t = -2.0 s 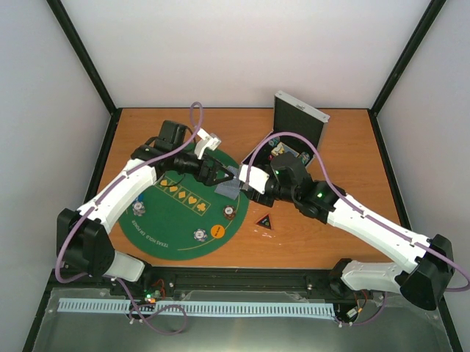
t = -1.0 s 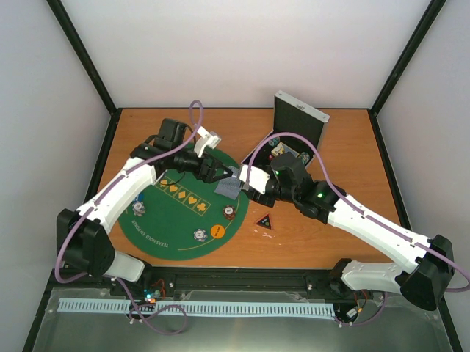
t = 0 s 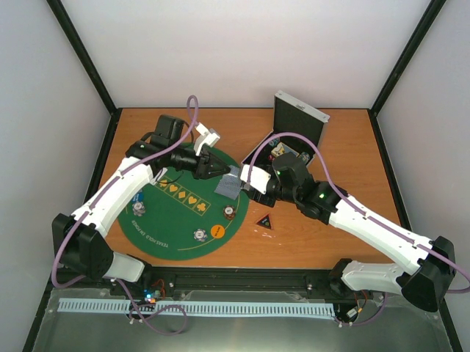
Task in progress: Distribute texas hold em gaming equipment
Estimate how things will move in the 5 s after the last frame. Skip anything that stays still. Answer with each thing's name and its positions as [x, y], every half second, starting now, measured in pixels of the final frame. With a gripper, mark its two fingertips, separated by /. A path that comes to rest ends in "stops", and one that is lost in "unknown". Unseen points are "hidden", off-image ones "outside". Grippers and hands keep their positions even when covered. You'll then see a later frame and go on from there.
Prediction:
red diamonds playing card: [238, 176] [237, 177] [234, 175] [233, 175] [229, 162] [163, 132] hidden [173, 180] [173, 182] [170, 178] [170, 177]
robot's left gripper: [228, 168]/[230, 171] [228, 172]/[228, 172] [227, 177]/[228, 179] [227, 175]/[227, 175] [219, 158]/[219, 158] [158, 134]/[158, 135] [162, 155]/[162, 155] [169, 187]/[169, 187] [168, 189]/[168, 189] [165, 185]/[165, 185] [163, 182]/[163, 187]

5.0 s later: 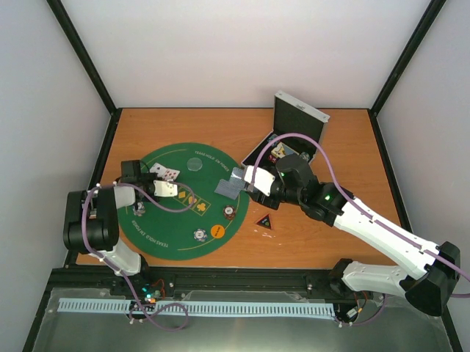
robot's left gripper: [163, 182]/[163, 187] [160, 181]/[159, 195] [163, 158]/[169, 167] [175, 164]/[181, 170] [177, 166]/[181, 172] [177, 168]/[182, 175] [175, 130]/[186, 143] [218, 158]/[224, 174] [229, 170]/[236, 178] [225, 166]/[232, 175] [224, 167]/[232, 179]

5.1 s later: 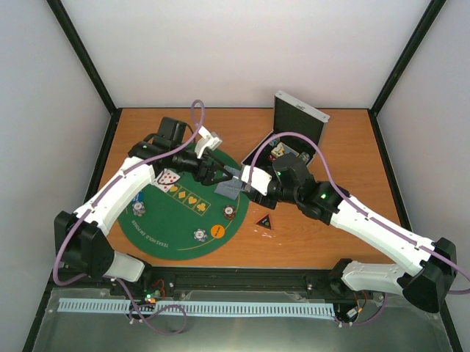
red hearts playing card: [236, 177] [235, 177] [226, 170] [192, 141] hidden hidden [187, 196] [182, 195] [184, 190] stops
robot's left gripper: [224, 166]/[232, 178] [228, 172]/[230, 175] [228, 172]/[228, 172] [188, 133]/[188, 133] [171, 169]/[171, 169] [179, 172]/[179, 172] [186, 201]/[186, 201] [179, 204]/[179, 204] [181, 198]/[181, 198] [180, 196]/[180, 196] [179, 195]/[179, 196]

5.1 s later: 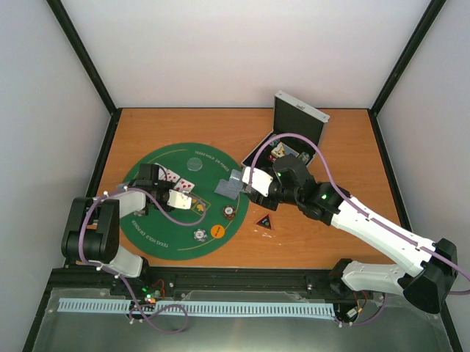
deck of blue-backed cards: [239, 180] [239, 180] [240, 180] [247, 174] [279, 154] [285, 154] [291, 154] [297, 154] stops
blue-backed playing card: [239, 180] [239, 180] [239, 179] [246, 174] [278, 153] [284, 153] [290, 153] [296, 153] stops
robot's left gripper: [179, 195]/[179, 196] [178, 192]/[177, 196] [174, 191]/[172, 204] [197, 166]/[200, 182] [234, 198]/[234, 214] [262, 209]/[259, 232] [266, 209]/[264, 233] [272, 212]/[264, 235] [273, 212]/[265, 232] [272, 213]/[265, 229] [270, 213]/[264, 228]
robot's right gripper: [246, 193]/[251, 177] [246, 193]/[251, 177] [246, 194]/[251, 177] [252, 186]/[259, 171] [280, 166]/[291, 155] [297, 163]/[311, 155] [296, 164]/[309, 156] [293, 167]/[306, 159] stops

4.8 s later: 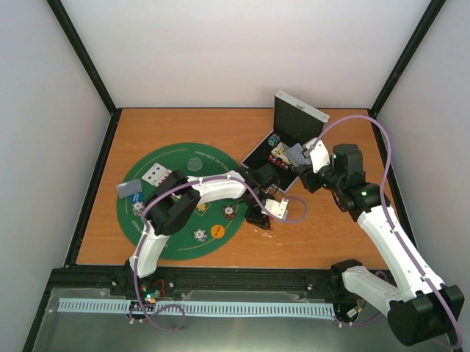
deck of blue-backed cards: [299, 155] [300, 154] [302, 154] [300, 155] [298, 157] [296, 158] [295, 158] [295, 158] [285, 165] [251, 187] [234, 199]
blue-backed playing card: [298, 154] [299, 154] [301, 153] [299, 155] [297, 157] [295, 157] [295, 157] [294, 158] [284, 164] [250, 186] [233, 199]
black and red triangular marker: [264, 221] hidden hidden hidden hidden hidden hidden [154, 230] stops
robot's left gripper: [270, 213]/[264, 228] [269, 213]/[264, 227] [238, 178]/[240, 192] [145, 190]/[158, 197] [144, 203]/[157, 210] [148, 197]/[161, 205] [152, 215]/[162, 226] [149, 221]/[159, 232] [150, 183]/[166, 201] [195, 156]/[204, 173] [225, 171]/[230, 190]
robot's right gripper: [295, 168]/[308, 160] [295, 168]/[308, 160] [300, 166]/[314, 158] [296, 168]/[310, 160] [294, 171]/[307, 162] [292, 171]/[305, 163] [292, 172]/[305, 163] [291, 172]/[304, 163] [286, 176]/[298, 166] [253, 199]/[259, 184] [239, 212]/[241, 195]

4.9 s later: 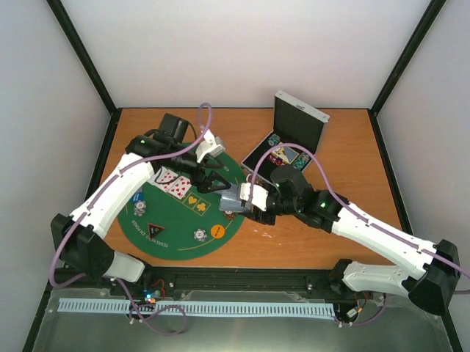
deck of blue-backed cards: [234, 199] [231, 198] [231, 197] [231, 198] [227, 206] [222, 208] [220, 209] [220, 208] [221, 209] [221, 209] [225, 207]
blue-backed playing card: [234, 199] [230, 198] [230, 196] [229, 197] [225, 206] [219, 208] [217, 209] [214, 208] [214, 210] [215, 210] [217, 208]
robot's left gripper: [223, 166]/[229, 186] [225, 181]/[232, 195] [222, 182]/[230, 197] [223, 165]/[230, 185] [194, 183]/[192, 221] [208, 196]/[194, 216] [217, 207]/[203, 221] [215, 203]/[200, 221] [212, 197]/[199, 217] [208, 203]/[202, 215] [206, 210]/[206, 210]
robot's right gripper: [239, 213]/[242, 196] [235, 210]/[238, 193] [236, 208]/[240, 191] [236, 210]/[239, 192] [234, 217]/[235, 199] [228, 219]/[228, 200] [227, 218]/[226, 200] [229, 217]/[228, 199] stops

